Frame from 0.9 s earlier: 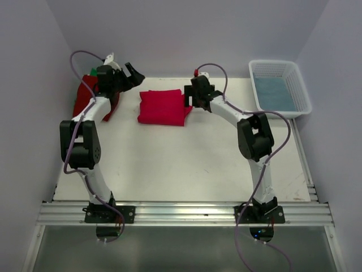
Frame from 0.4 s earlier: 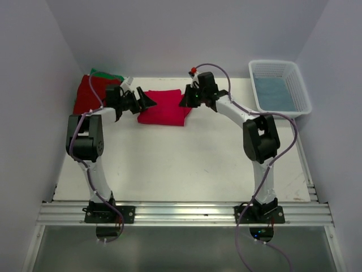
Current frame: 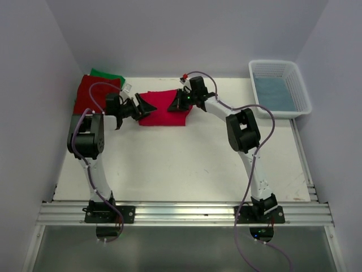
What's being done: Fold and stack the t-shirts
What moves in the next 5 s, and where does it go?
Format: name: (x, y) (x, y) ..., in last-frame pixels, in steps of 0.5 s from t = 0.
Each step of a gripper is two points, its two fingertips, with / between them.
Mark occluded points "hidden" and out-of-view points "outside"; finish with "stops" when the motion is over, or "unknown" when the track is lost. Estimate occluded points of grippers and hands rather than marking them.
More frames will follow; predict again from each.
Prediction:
folded bright red t-shirt: (163, 108) (169, 120) (176, 150) (176, 151) (177, 150) (178, 149) (182, 148) (177, 145) (143, 107) (99, 53) (102, 92)
robot's left gripper: (150, 113)/(156, 109) (159, 131)/(166, 127) (159, 163)/(167, 161) (143, 160)/(156, 155) (144, 167)/(158, 161) (158, 159)/(169, 153) (176, 151)/(176, 151) (171, 150)/(172, 150) (141, 110)/(142, 109) (96, 54)/(96, 54) (101, 102)/(101, 102)
robot's right gripper: (168, 111)/(168, 111) (176, 128)/(176, 128) (185, 155)/(185, 155) (183, 146)/(183, 146) (181, 149)/(181, 149) (183, 153)/(183, 153) (184, 154)/(184, 154) (182, 149)/(188, 148) (196, 142)/(205, 137) (202, 155)/(211, 151) (204, 157)/(214, 153)

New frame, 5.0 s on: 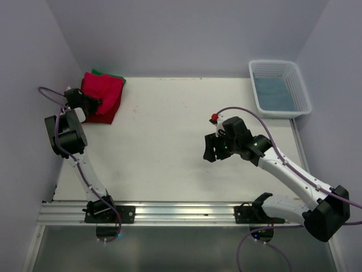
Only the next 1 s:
robot's left gripper: (101, 102)/(101, 102) (90, 104)/(96, 89) (105, 100)/(120, 94)
robot's right gripper: (204, 157)/(214, 153) (202, 157)/(217, 151) (212, 141)/(231, 136)

